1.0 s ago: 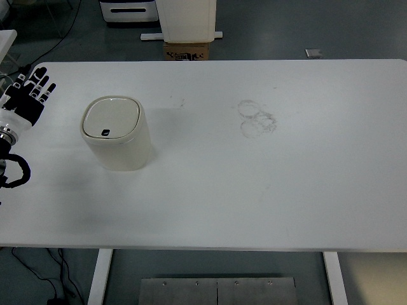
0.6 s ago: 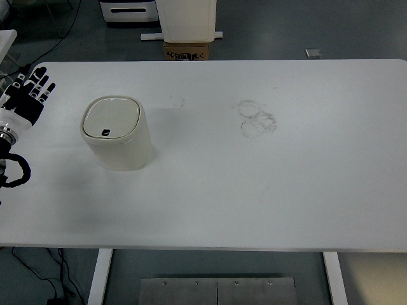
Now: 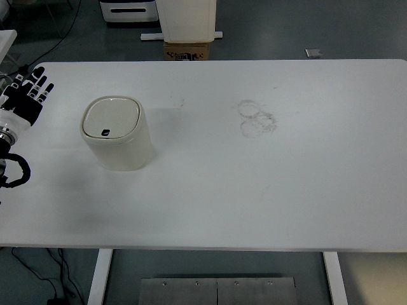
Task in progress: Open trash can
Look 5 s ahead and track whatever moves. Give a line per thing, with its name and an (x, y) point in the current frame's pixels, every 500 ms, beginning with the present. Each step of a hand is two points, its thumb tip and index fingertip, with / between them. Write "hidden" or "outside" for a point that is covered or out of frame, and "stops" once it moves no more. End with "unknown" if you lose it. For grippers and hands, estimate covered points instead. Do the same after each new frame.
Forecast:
black and white robot hand: (43, 68)/(27, 65) (42, 67)/(25, 64) (43, 67)/(27, 64) (36, 43)/(22, 28) (48, 60)/(41, 26) (57, 71)/(60, 22) (64, 82)/(72, 27) (70, 85)/(78, 37) (86, 83)/(98, 35) (87, 93)/(103, 45) (91, 107)/(110, 59)

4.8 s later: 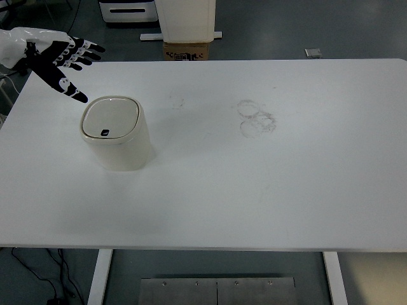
cream trash can lid: (112, 118) (112, 118) (112, 118) (112, 118) (111, 112) (108, 98) (109, 90) (109, 83) stops
black and white robot hand: (87, 101)/(105, 51) (95, 113)/(116, 68) (95, 129)/(119, 89) (86, 149)/(112, 111) (91, 145)/(117, 107) (97, 113)/(119, 73) (96, 77)/(110, 39) (97, 44)/(101, 10) (74, 39)/(72, 14) (26, 35)/(27, 18) (22, 54)/(12, 46)

